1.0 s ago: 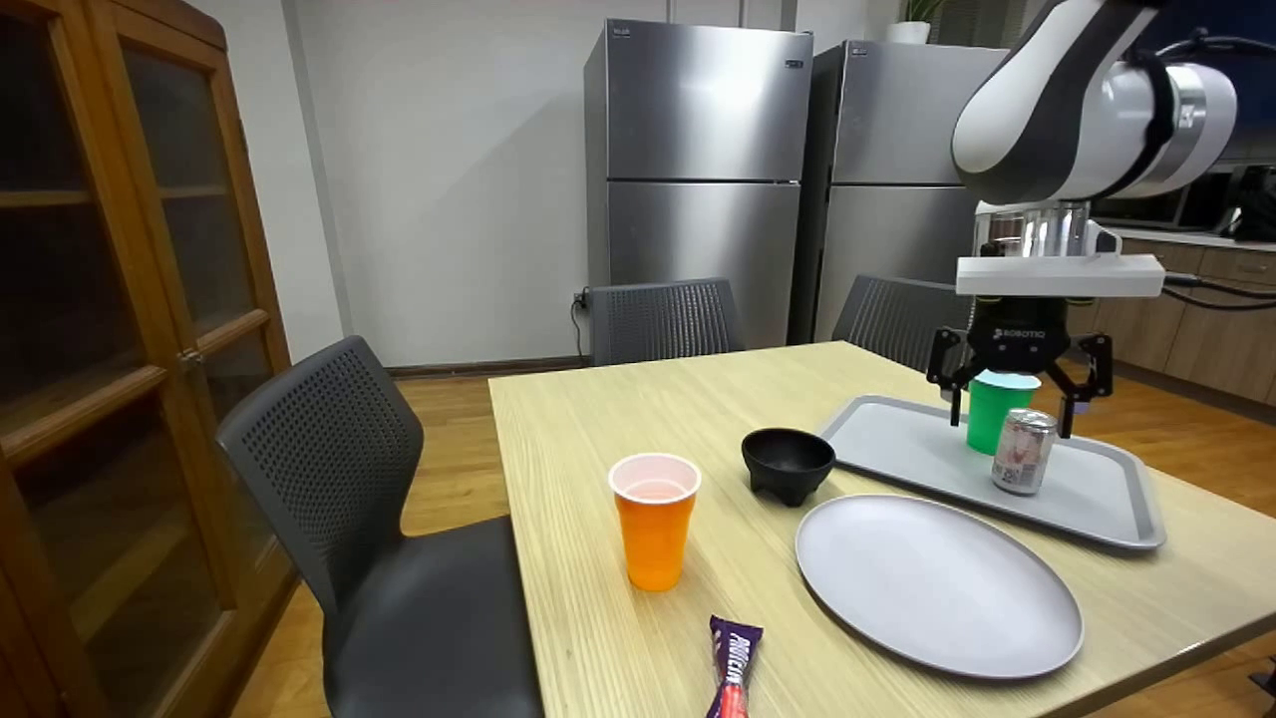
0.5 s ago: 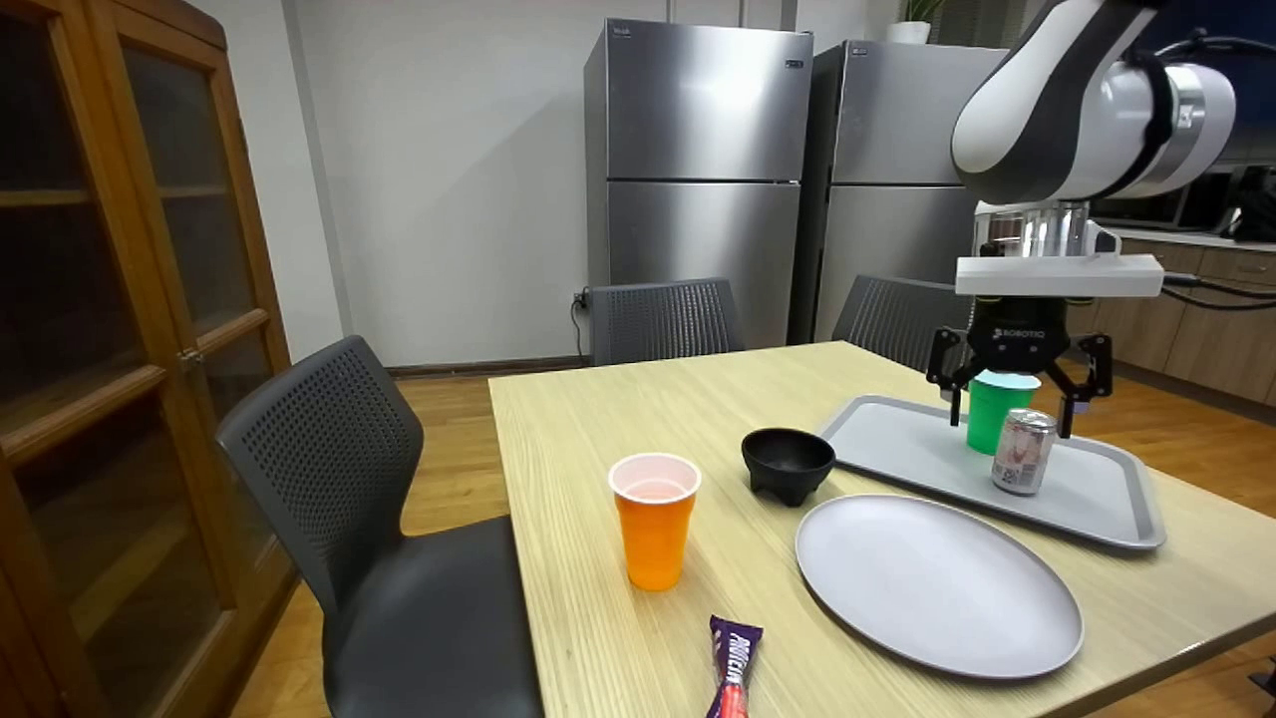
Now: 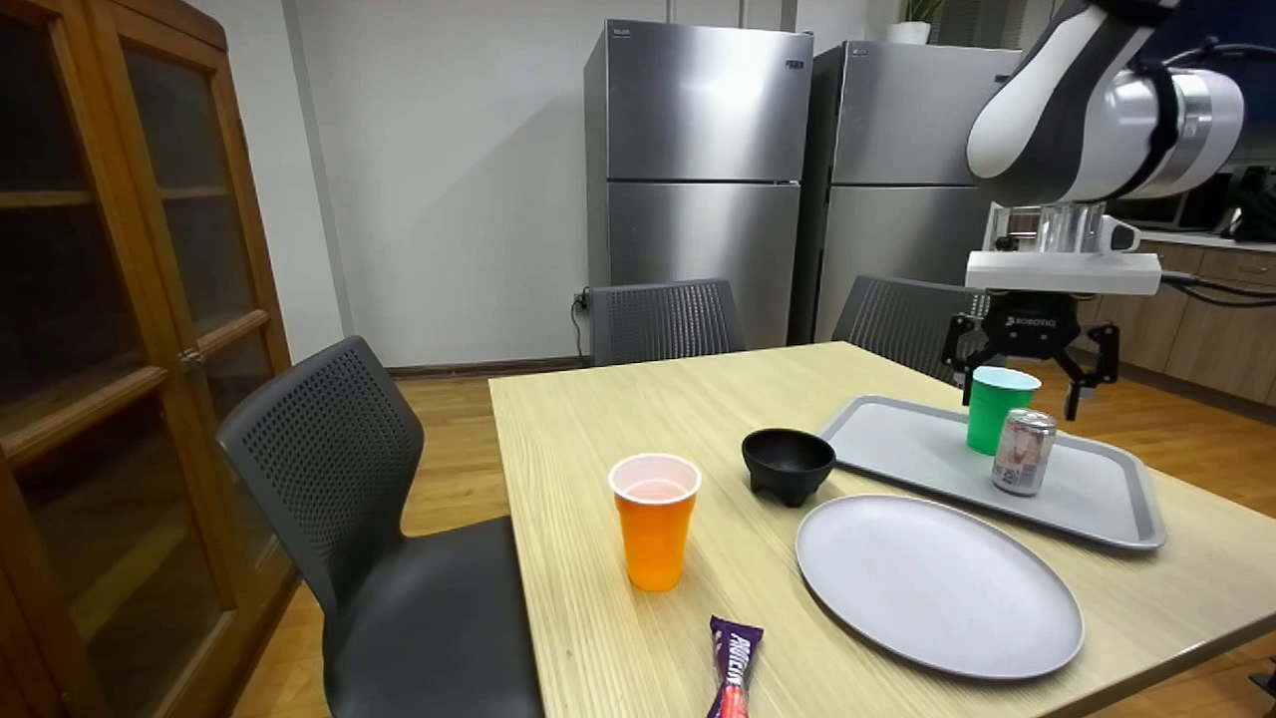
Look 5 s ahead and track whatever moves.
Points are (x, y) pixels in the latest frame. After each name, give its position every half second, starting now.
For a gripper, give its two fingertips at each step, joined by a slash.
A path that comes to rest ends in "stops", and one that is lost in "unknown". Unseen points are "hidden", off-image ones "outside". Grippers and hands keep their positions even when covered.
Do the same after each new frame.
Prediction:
silver soda can: (1023, 451) (1023, 451) (1023, 451) (1023, 451) (1023, 451) (1023, 450) (1019, 442) (1015, 433) (1006, 426) (983, 423) (939, 433)
gripper: (1065, 416)/(971, 405) (1080, 407)/(990, 396) (1073, 413)/(989, 400) (1073, 417)/(993, 405) (1067, 429)/(989, 416) (1062, 435)/(986, 421) (1047, 440)/(996, 430) (1046, 434)/(996, 425) (1041, 416)/(989, 407) (1017, 414)/(963, 406) (973, 422)/(919, 413)

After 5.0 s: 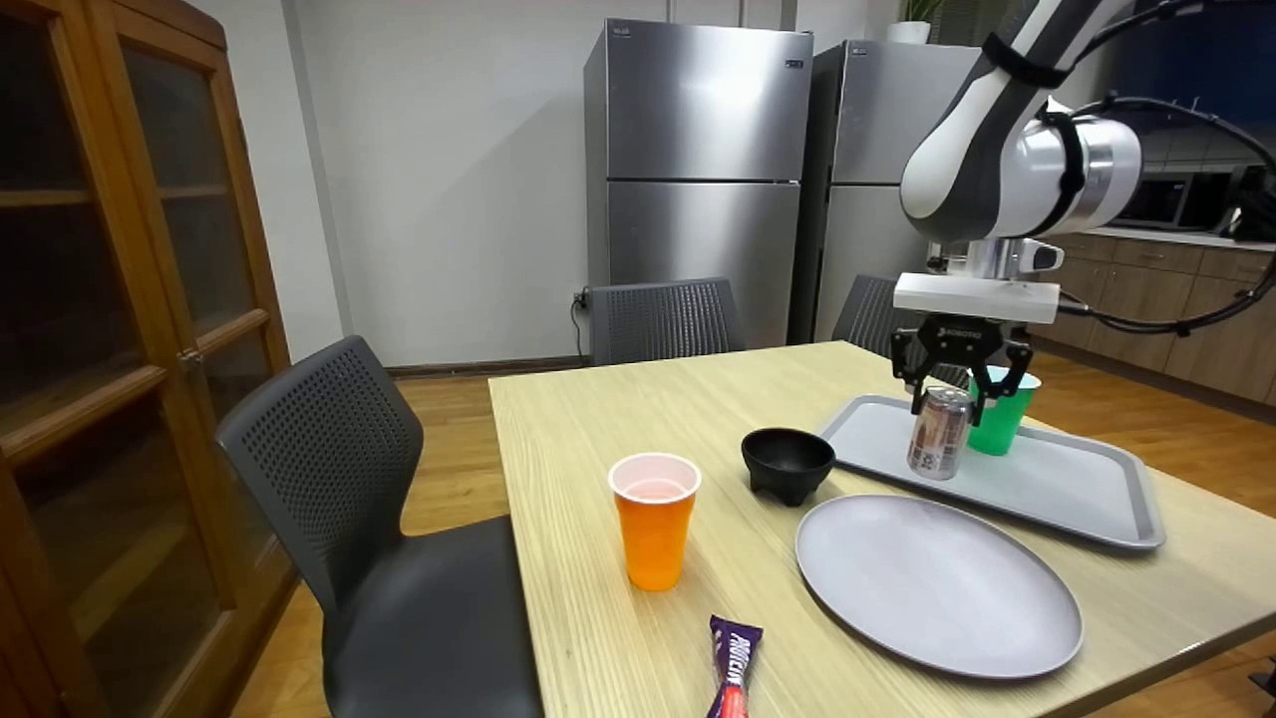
silver soda can: (939, 433) (920, 446) (929, 465) (938, 489) (938, 505) (935, 517) (936, 528) stops
gripper: (973, 422)/(919, 413) (954, 431)/(898, 423) (965, 452)/(905, 446) (974, 472)/(914, 469) (975, 487)/(915, 486) (970, 499)/(910, 498) (970, 507)/(911, 507) (988, 488)/(899, 488) (1013, 446)/(921, 448) (1047, 420)/(952, 427) (1059, 386)/(964, 394)

